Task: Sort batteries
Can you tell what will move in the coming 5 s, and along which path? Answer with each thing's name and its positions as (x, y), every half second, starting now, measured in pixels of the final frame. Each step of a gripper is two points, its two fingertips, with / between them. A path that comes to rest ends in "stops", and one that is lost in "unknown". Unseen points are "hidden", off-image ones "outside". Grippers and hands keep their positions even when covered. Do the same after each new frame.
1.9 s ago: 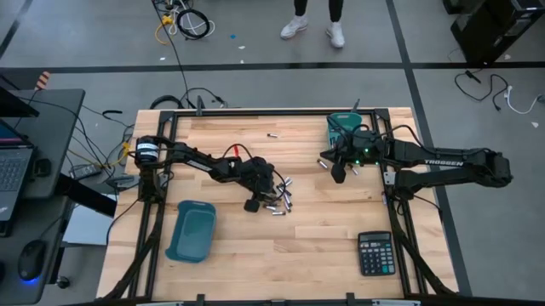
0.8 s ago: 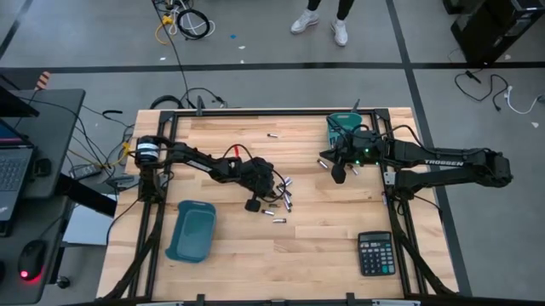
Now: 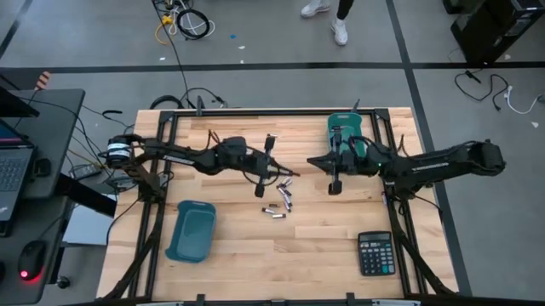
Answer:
robot's left gripper: (292, 172)/(291, 172) (293, 169)/(293, 169) (295, 169)/(295, 169) (296, 171)/(296, 171) (296, 172)/(295, 177) (291, 162)/(292, 174) (292, 160)/(293, 172) (293, 161)/(294, 172) (291, 163)/(292, 175) (287, 174)/(286, 185) (275, 192)/(272, 202)
robot's right gripper: (308, 159)/(308, 159) (303, 175)/(303, 171) (290, 174)/(291, 164) (290, 175)/(290, 169) (291, 172)/(291, 171) (309, 138)/(310, 137) (346, 127)/(347, 126) (342, 133)/(343, 132) (338, 133)/(340, 133) stops

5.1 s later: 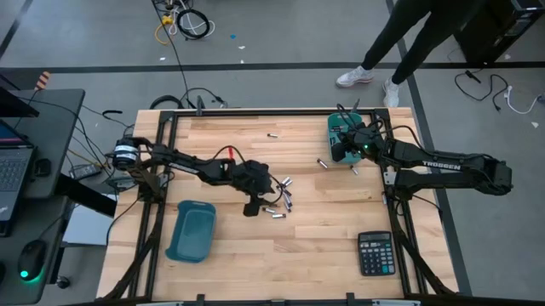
black and copper battery: (273, 206) (273, 206) (273, 206) (273, 206) hidden hidden hidden (296, 181) (296, 177) stops
silver battery: (278, 216) (278, 216) (278, 216) (280, 217) (284, 221) (289, 225) (293, 228) (297, 231) (302, 234) (307, 238) (312, 242)
robot's left gripper: (275, 193)/(272, 204) (278, 200)/(276, 211) (279, 199)/(277, 209) (279, 199)/(277, 210) (278, 199)/(277, 209) (277, 202)/(277, 203) (282, 200)/(282, 201) (289, 188)/(289, 189) (297, 176)/(297, 177) stops
robot's right gripper: (337, 135)/(338, 134) (336, 135)/(338, 134) (335, 136)/(336, 135) (335, 136)/(336, 135) (335, 136)/(336, 135) (335, 136)/(336, 135) (331, 137)/(332, 136) (314, 148)/(315, 147) (303, 173)/(303, 172) (297, 179)/(297, 171) (295, 180)/(295, 172)

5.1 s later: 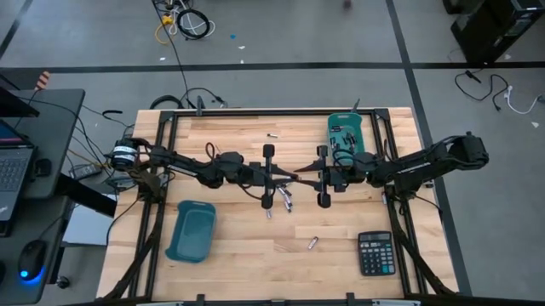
silver battery: (313, 243) (318, 247) (323, 251) (328, 254) (332, 257) stops
robot's left gripper: (297, 176)/(297, 177) (297, 175)/(297, 176) (297, 173)/(297, 174) (297, 176)/(297, 177) (297, 176)/(297, 178) (297, 174)/(297, 180) (295, 165)/(296, 174) (289, 155)/(291, 164) (279, 149)/(283, 157) stops
robot's right gripper: (295, 180)/(295, 172) (305, 180)/(305, 172) (297, 180)/(298, 172) (296, 179)/(297, 173) (297, 178)/(297, 174) (296, 175)/(296, 174) (297, 168)/(297, 167) (310, 138)/(311, 138) (336, 125)/(337, 125) (344, 135)/(345, 134) (340, 138)/(346, 135)

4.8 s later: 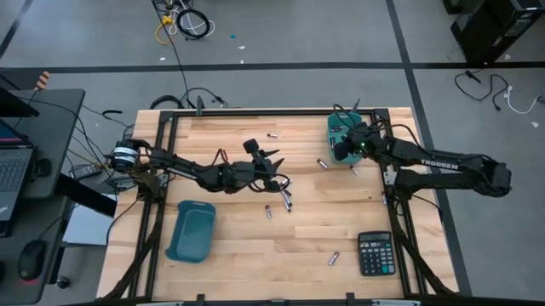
robot's left gripper: (279, 150)/(283, 158) (279, 151)/(283, 159) (285, 188)/(284, 197) (277, 185)/(277, 192) (279, 188)/(279, 193) (279, 189)/(279, 194) (280, 188)/(280, 193) (280, 188)/(280, 193) (281, 188)/(281, 193) (281, 184)/(282, 188) (280, 175)/(282, 180)
robot's right gripper: (341, 137)/(345, 136) (339, 136)/(345, 134) (319, 148)/(322, 143) (299, 167)/(301, 161) (293, 190)/(293, 188) (291, 190)/(291, 188) (288, 195)/(290, 188) (291, 195)/(292, 188) (290, 194)/(291, 189) (291, 193)/(291, 192) (296, 192)/(296, 192)

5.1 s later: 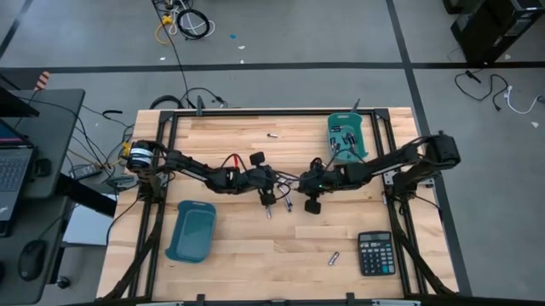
robot's left gripper: (279, 172)/(281, 177) (281, 175)/(282, 180) (284, 174)/(285, 179) (287, 169)/(288, 174) (284, 160)/(285, 165) (280, 149)/(280, 151) (274, 139)/(275, 140) (266, 143)/(266, 145) (271, 176)/(271, 176) (274, 190)/(274, 190) (269, 215)/(269, 215)
robot's right gripper: (298, 191)/(298, 191) (326, 162)/(326, 162) (348, 144)/(350, 142) (332, 132)/(335, 128) (319, 134)/(321, 130) (322, 133)/(324, 130) (316, 135)/(318, 132) (320, 124)/(322, 122) (307, 147)/(307, 147) (325, 159)/(325, 159) (373, 189)/(373, 189)

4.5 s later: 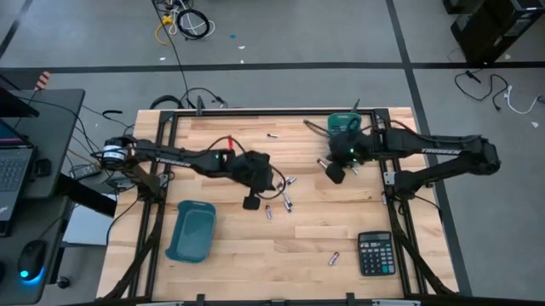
robot's left gripper: (274, 190)/(274, 190) (269, 215)/(269, 215) (272, 211)/(272, 211) (266, 182)/(266, 182) (260, 161)/(260, 161) (259, 129)/(259, 129) (257, 101)/(257, 101) (255, 95)/(255, 95) (257, 101)/(257, 101) stops
robot's right gripper: (325, 159)/(325, 159) (373, 189)/(373, 189) (378, 197)/(378, 197) (358, 201)/(358, 201) (356, 206)/(356, 206) (361, 198)/(361, 198) (328, 186)/(328, 186) (349, 196)/(349, 196) (374, 202)/(374, 202) (388, 207)/(388, 207) (386, 205)/(387, 205)

